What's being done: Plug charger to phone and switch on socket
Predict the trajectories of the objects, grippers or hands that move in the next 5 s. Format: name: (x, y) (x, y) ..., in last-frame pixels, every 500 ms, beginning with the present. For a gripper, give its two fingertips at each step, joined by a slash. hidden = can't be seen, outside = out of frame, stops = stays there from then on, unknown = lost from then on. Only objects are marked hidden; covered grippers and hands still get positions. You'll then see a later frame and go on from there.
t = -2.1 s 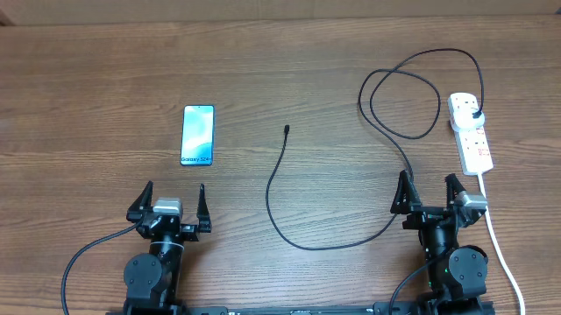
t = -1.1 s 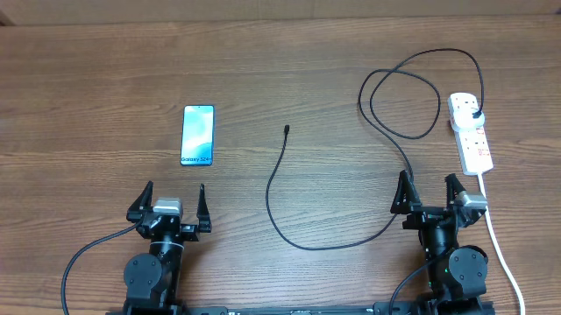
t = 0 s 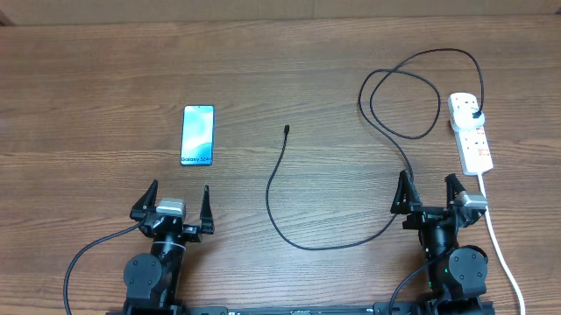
robot's left gripper: (159, 183)/(206, 188) (160, 183)/(207, 188) (162, 178)/(211, 186) (144, 141)/(201, 152) (168, 103)/(219, 113) (183, 104)/(228, 106) (173, 81)/(217, 80) (162, 82)/(207, 87) (161, 102)/(204, 100) (171, 120)/(210, 117) (173, 119)/(212, 116)

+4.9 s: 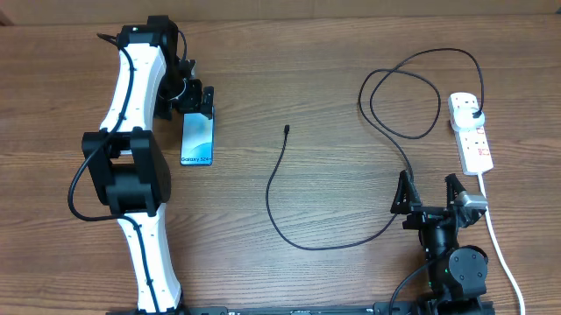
blue-screen smartphone: (197, 135) (197, 135) (197, 135) (197, 135) (197, 135) (197, 135) (200, 134) (207, 135) (211, 135) stops
robot's left gripper: (173, 119)/(212, 117) (180, 126)/(217, 123) (179, 127)/(217, 125) (182, 134)/(219, 132) (182, 136)/(219, 135) (180, 144)/(217, 142) (183, 145)/(221, 140) (198, 147)/(235, 138) (200, 147)/(236, 135) (200, 144)/(233, 129) (197, 139)/(229, 126)

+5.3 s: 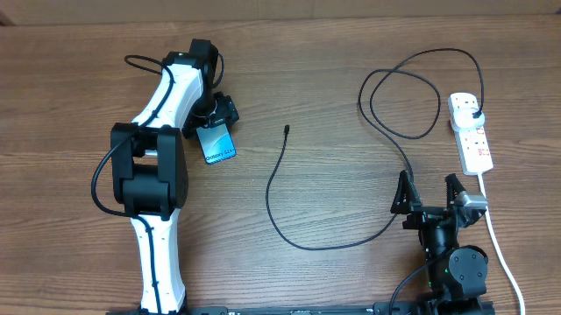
blue-screen smartphone: (213, 133) (213, 133) (213, 133) (213, 131) (215, 112) (232, 105) (250, 99) (267, 95) (274, 95) (281, 96) (290, 95)
robot's left gripper: (197, 138)/(228, 125) (199, 137)/(226, 126) (199, 137)/(225, 127) (200, 133)/(227, 123) (202, 111)/(230, 101) (226, 109)/(253, 95) (248, 106)/(270, 88) (262, 101)/(280, 78) (265, 99)/(282, 75) (269, 103)/(286, 73) (285, 103)/(299, 71)

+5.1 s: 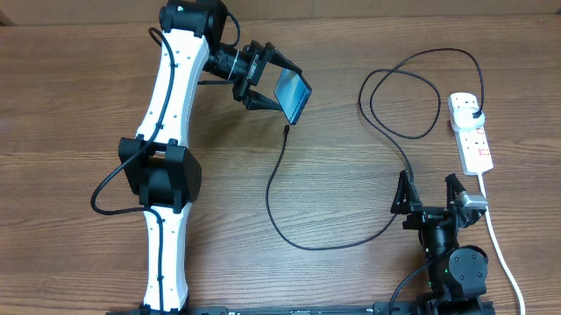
blue-screen smartphone: (293, 94) (295, 91) (299, 86) (300, 85) (299, 87) (297, 92) (295, 94) (295, 98) (294, 102) (292, 106) (290, 107)
robot's left gripper: (285, 103)/(299, 71) (289, 101)/(301, 67) (294, 95)/(304, 59) (294, 94)/(304, 58) (292, 97)/(303, 62) (289, 99)/(302, 66) (287, 101)/(301, 69) (284, 105)/(299, 74) (284, 108)/(300, 78) (283, 114)/(302, 85) (281, 114)/(300, 86)
robot's right gripper: (405, 173)/(448, 176) (405, 173)/(448, 176) (388, 181)/(427, 179) (391, 189)/(431, 191) (372, 190)/(406, 187) (376, 170)/(413, 177) (363, 150)/(400, 158) (350, 137)/(383, 145) (343, 123)/(373, 131) (309, 125)/(332, 131) (307, 117)/(328, 126)

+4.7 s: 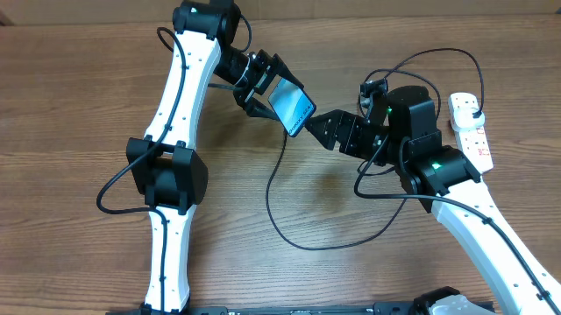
blue-screen smartphone: (291, 107) (289, 107) (280, 109) (277, 110) (278, 112) (282, 113) (285, 115) (290, 114) (338, 102) (378, 91) (376, 103)
robot's left gripper: (282, 114)/(301, 86) (279, 115)/(298, 87) (269, 119)/(289, 92) (266, 119)/(286, 94) (269, 121)/(288, 95) (271, 122)/(291, 96) (273, 123)/(293, 97) (273, 124)/(296, 94) (286, 104)/(310, 79) (295, 103)/(318, 83) (289, 114)/(322, 110)
robot's right gripper: (309, 124)/(332, 131) (295, 118)/(316, 127) (284, 120)/(305, 128) (283, 117)/(304, 126) (279, 115)/(295, 123) (279, 117)/(289, 121) (283, 117)/(288, 119) (292, 117)/(292, 117) (339, 105)/(339, 105) (378, 103)/(378, 103) (376, 115)/(376, 115)

